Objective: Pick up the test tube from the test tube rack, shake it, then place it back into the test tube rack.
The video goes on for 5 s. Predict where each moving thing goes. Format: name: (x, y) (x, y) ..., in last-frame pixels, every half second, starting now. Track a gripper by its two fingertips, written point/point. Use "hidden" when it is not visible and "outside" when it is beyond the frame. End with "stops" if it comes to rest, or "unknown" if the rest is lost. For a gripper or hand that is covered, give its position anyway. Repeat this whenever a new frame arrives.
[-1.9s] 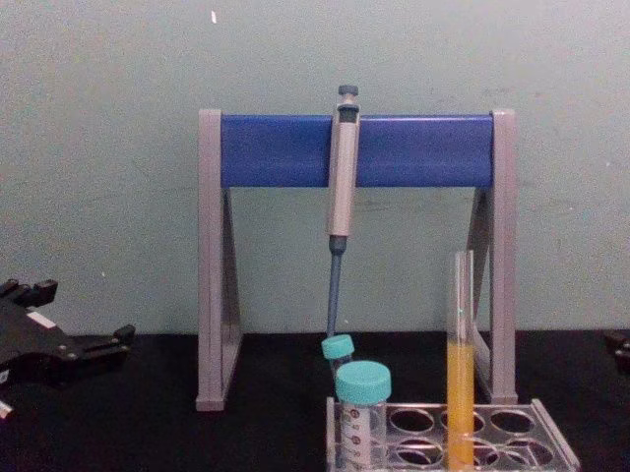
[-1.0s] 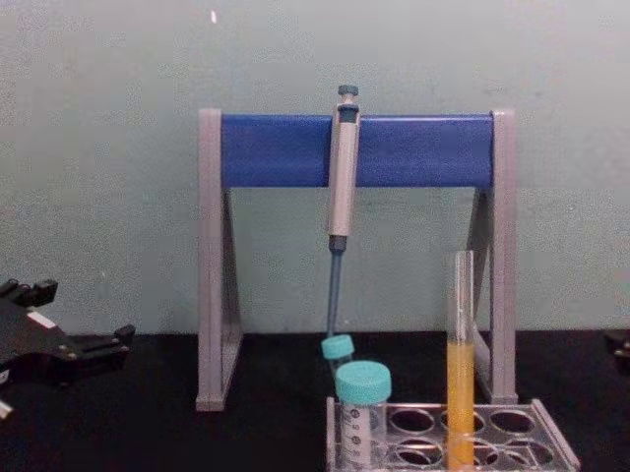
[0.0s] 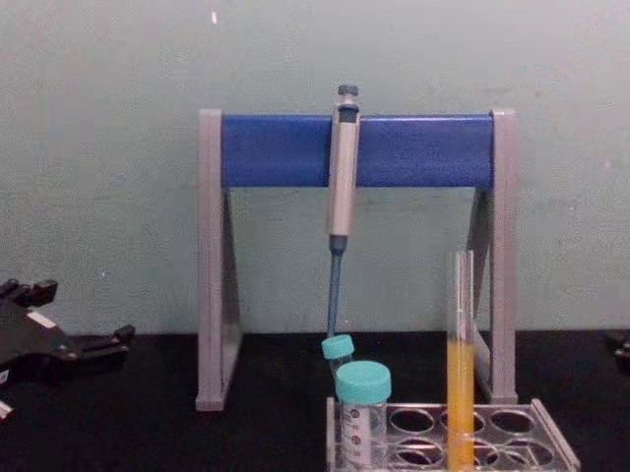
robot's right gripper: (613, 339)/outside (613, 339)/outside (613, 340)/outside (589, 350)/outside (520, 349)/(581, 328) (456, 361)/(511, 345) (415, 350)/(471, 333) (412, 351)/(468, 332) (417, 348)/(462, 333) (432, 343)/(451, 336) (436, 342)/(450, 337)

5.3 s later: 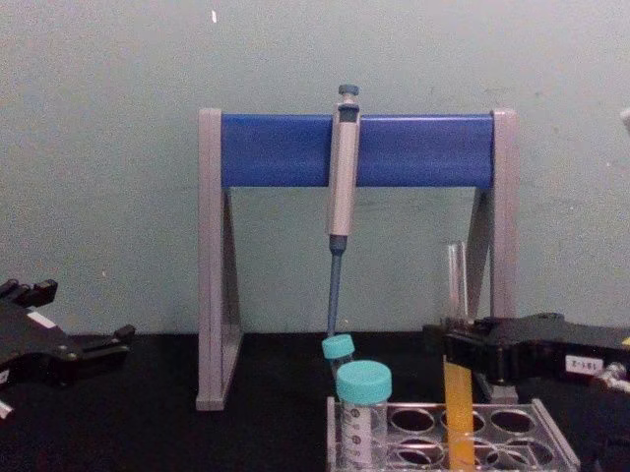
glass test tube with orange liquid: (459, 365) (460, 338) (471, 244) (462, 215) (486, 223) (492, 222) (485, 216) (478, 209) (503, 241) (473, 267) (451, 263)
robot's right gripper: (431, 335)/(445, 329) (431, 309)/(445, 300) (449, 215)/(464, 208) (439, 187)/(454, 181) (449, 188)/(464, 182) (481, 231)/(496, 225) (425, 197)/(441, 192) (457, 182)/(474, 177) (486, 208)/(502, 201) (448, 253)/(463, 246) (420, 205)/(436, 200)

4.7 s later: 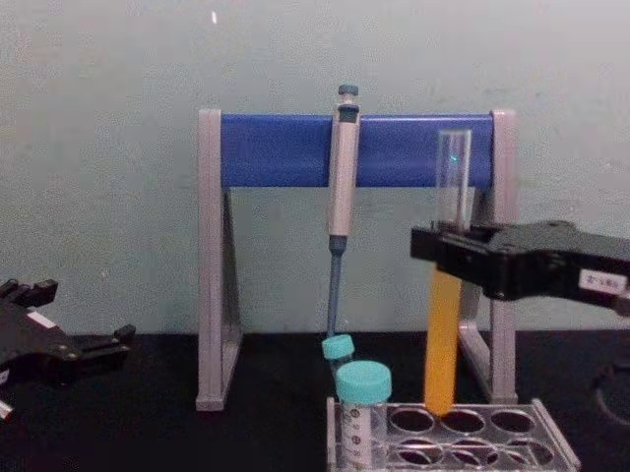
glass test tube with orange liquid: (446, 272) (454, 256) (463, 240) (470, 227) (507, 248) (467, 267) (448, 248) (464, 228) (468, 229) (469, 230) (476, 234)
robot's right gripper: (421, 241)/(436, 235) (437, 197)/(453, 192) (451, 197)/(467, 193) (449, 199)/(465, 194) (483, 213)/(499, 207) (448, 256)/(463, 249) (413, 209)/(429, 205) (446, 197)/(462, 194) (447, 199)/(463, 195) (446, 199)/(462, 196) (455, 203)/(471, 199)

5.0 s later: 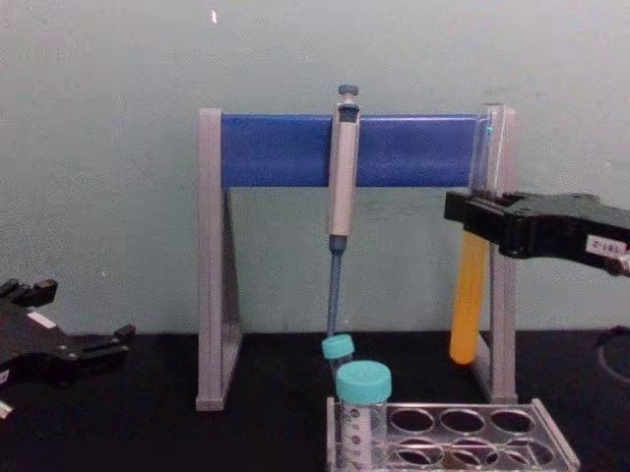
glass test tube with orange liquid: (476, 234) (477, 265) (472, 291) (472, 308) (472, 326) (472, 342) (470, 357) (468, 373) (462, 375) (456, 375) (453, 375)
robot's right gripper: (455, 203)/(471, 199) (455, 234)/(470, 230) (449, 258)/(465, 253) (453, 272)/(469, 266) (450, 296)/(466, 290) (445, 309)/(460, 303) (440, 329)/(456, 322) (442, 344)/(458, 337) (441, 349)/(456, 342) (434, 353)/(459, 342) (416, 360)/(474, 334)

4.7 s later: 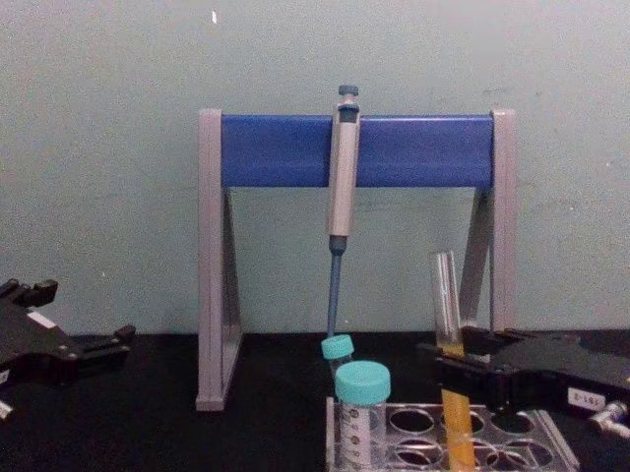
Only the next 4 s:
robot's right gripper: (425, 356)/(465, 338) (413, 362)/(479, 332) (438, 357)/(504, 324) (559, 347)/outside (580, 390)/outside (563, 423)/outside stops

